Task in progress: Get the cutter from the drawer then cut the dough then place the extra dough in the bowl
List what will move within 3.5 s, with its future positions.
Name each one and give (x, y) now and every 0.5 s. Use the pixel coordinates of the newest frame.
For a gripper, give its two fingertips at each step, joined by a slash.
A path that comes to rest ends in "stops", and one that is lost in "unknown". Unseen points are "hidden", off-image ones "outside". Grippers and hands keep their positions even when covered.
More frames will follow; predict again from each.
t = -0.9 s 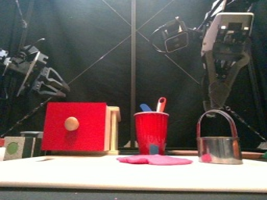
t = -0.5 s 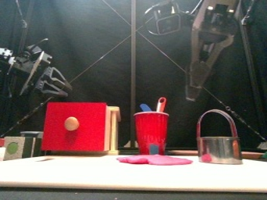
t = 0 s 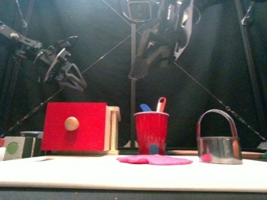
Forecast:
red-fronted wooden drawer: (77, 127) (77, 127) (77, 127) (77, 127) (78, 127) (82, 128) (85, 130) (87, 130)
left gripper: (86, 86)/(83, 91) (84, 89)/(81, 92) (85, 94)/(83, 96) (88, 100)/(85, 102) (91, 109)/(87, 110) (92, 113)/(88, 113) (92, 114)/(89, 115) (93, 115)/(89, 116)
right gripper: (130, 77)/(136, 79) (90, 94)/(95, 97) (73, 111)/(77, 114) (60, 126)/(64, 128) (58, 135)/(62, 138) (62, 138)/(66, 140) (69, 138)/(73, 140) (72, 138)/(76, 139)

